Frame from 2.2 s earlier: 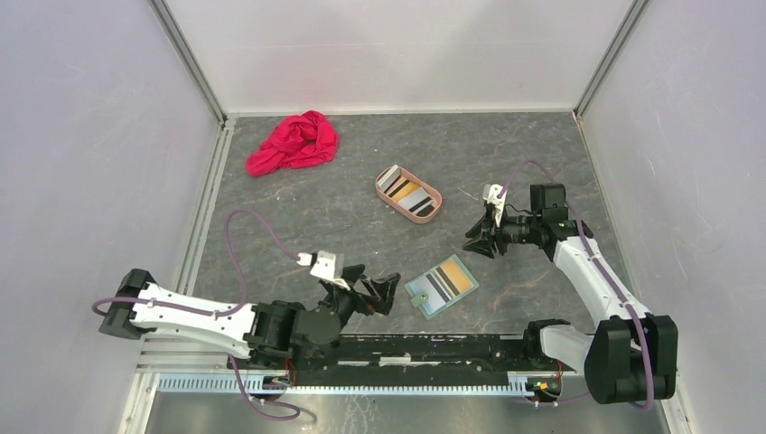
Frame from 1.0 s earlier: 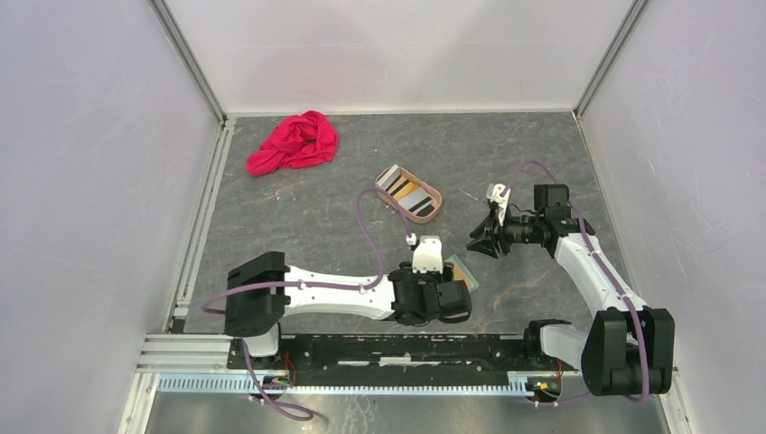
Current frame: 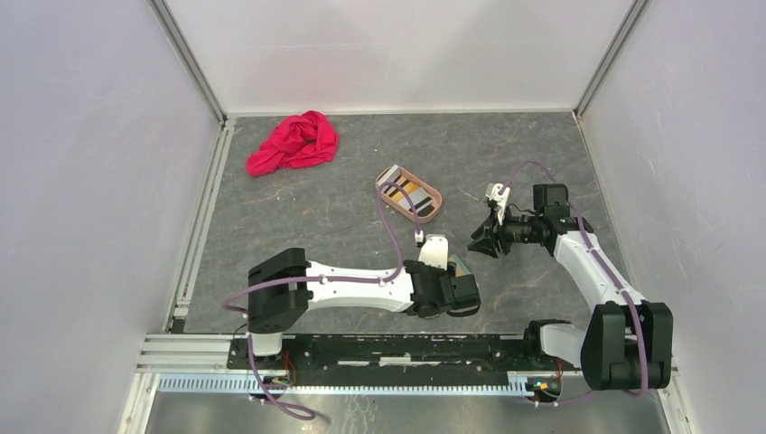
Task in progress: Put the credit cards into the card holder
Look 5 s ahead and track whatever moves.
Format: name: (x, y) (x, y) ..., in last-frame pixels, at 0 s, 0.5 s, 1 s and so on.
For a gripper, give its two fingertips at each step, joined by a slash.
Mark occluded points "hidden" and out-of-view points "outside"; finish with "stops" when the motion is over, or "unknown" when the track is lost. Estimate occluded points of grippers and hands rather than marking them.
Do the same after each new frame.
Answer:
green card holder: (442, 285) (442, 285) (441, 286) (440, 287) (430, 283) stops
robot's left gripper: (415, 290)/(440, 291) (414, 288)/(437, 289) (409, 292)/(427, 293) (406, 292)/(408, 292) (392, 267)/(394, 267) (374, 256)/(397, 252) (406, 273)/(415, 273) (402, 277)/(413, 277) (396, 278)/(409, 278) (402, 283)/(415, 283) (401, 285)/(415, 285)
robot's right gripper: (468, 246)/(472, 236) (468, 246)/(472, 237) (468, 246)/(472, 237) (467, 247)/(471, 237) (463, 253)/(465, 242) (448, 267)/(447, 260) (439, 273)/(439, 273) (434, 278)/(434, 278) stops

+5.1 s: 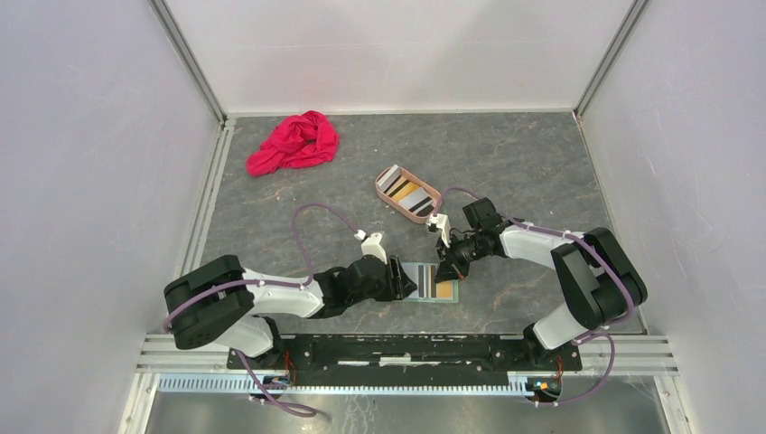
robot's left gripper: (401, 286)/(415, 285) (406, 285)/(419, 284) (420, 286)/(430, 284) (428, 285)/(435, 284) (430, 285)/(435, 284) (431, 286)/(440, 284) (437, 285)/(445, 284) (420, 267)/(428, 267) (396, 255)/(405, 257) (381, 253)/(395, 259) (377, 256)/(403, 256)
robot's right gripper: (434, 279)/(434, 279) (434, 280)/(434, 280) (434, 281)/(434, 281) (434, 280)/(434, 280) (434, 278)/(434, 278) (436, 275)/(436, 275) (440, 272)/(440, 272) (445, 266)/(445, 266) (445, 265)/(445, 265) (456, 252)/(456, 251) (463, 246)/(466, 236)

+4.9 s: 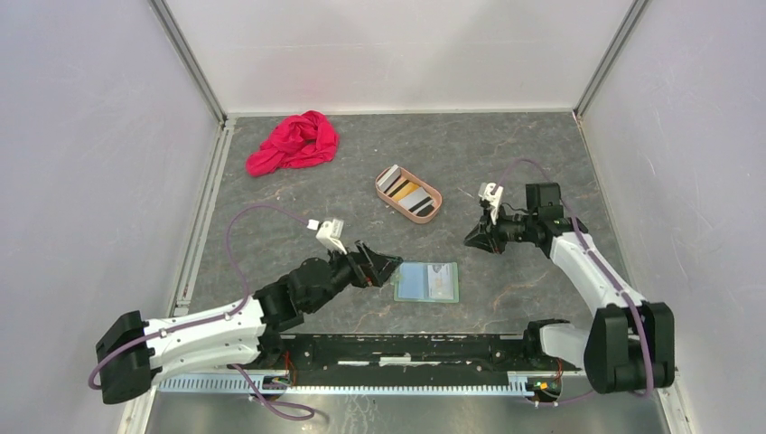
robot's left gripper: (378, 255)/(400, 257) (385, 264)/(415, 268) (386, 273)/(412, 278) (384, 276)/(410, 281) (386, 277)/(411, 281) (387, 278)/(410, 282) (384, 278)/(405, 282) (391, 279)/(403, 281) (396, 282)/(403, 283) (378, 225)/(407, 231) (383, 152)/(410, 169)
robot's right gripper: (464, 241)/(465, 238) (461, 255)/(463, 245) (459, 259)/(463, 252) (458, 262)/(462, 257) (457, 264)/(462, 260) (455, 269)/(459, 265) (452, 270)/(457, 266) (453, 269)/(455, 266) (454, 264)/(459, 260) (461, 231)/(466, 221) (459, 222)/(463, 206)

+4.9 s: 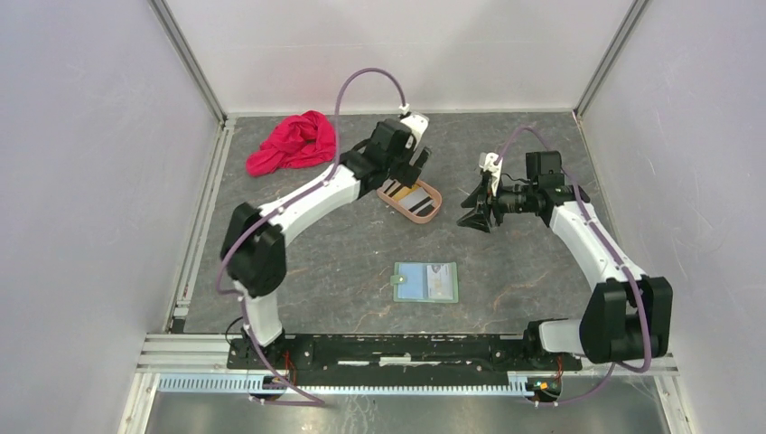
robot's left gripper: (383, 155)/(411, 171) (386, 132)/(408, 152) (380, 157)/(398, 176) (382, 157)/(398, 173) (381, 160)/(395, 175) (381, 162)/(394, 175) (381, 171)/(392, 184) (381, 170)/(391, 181) stops
robot's right gripper: (458, 221)/(462, 205) (467, 222)/(471, 210) (467, 229)/(470, 217) stops

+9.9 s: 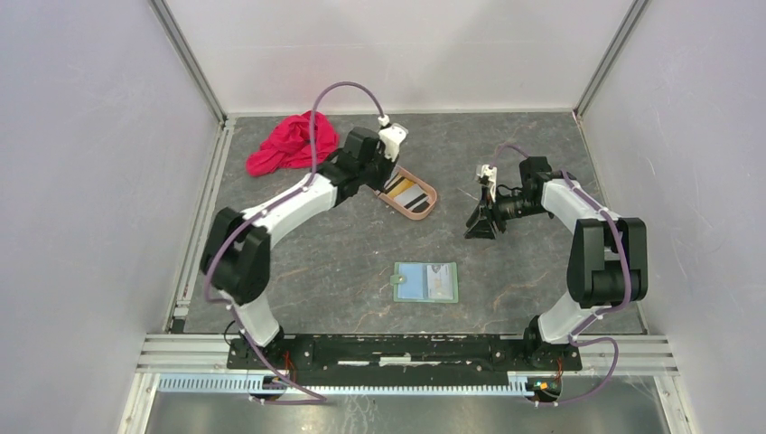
white card with black stripe: hidden hidden (402, 272) (410, 284) (413, 284) (414, 283) (419, 281) (423, 281) (424, 281) (425, 280) (432, 280)
robot's left gripper: (390, 177)/(390, 177) (388, 229)/(388, 229) (395, 267)/(395, 267) (408, 277)/(408, 277) (409, 276)/(409, 276) (410, 275)/(410, 275) (414, 274)/(414, 274) (416, 273)/(416, 273) (419, 276)/(419, 276) (418, 273)/(418, 273) (425, 275)/(425, 275)
robot's right gripper: (465, 235)/(467, 224) (466, 234)/(470, 222) (464, 252)/(468, 243) (454, 266)/(456, 261) (452, 271)/(454, 267) stops

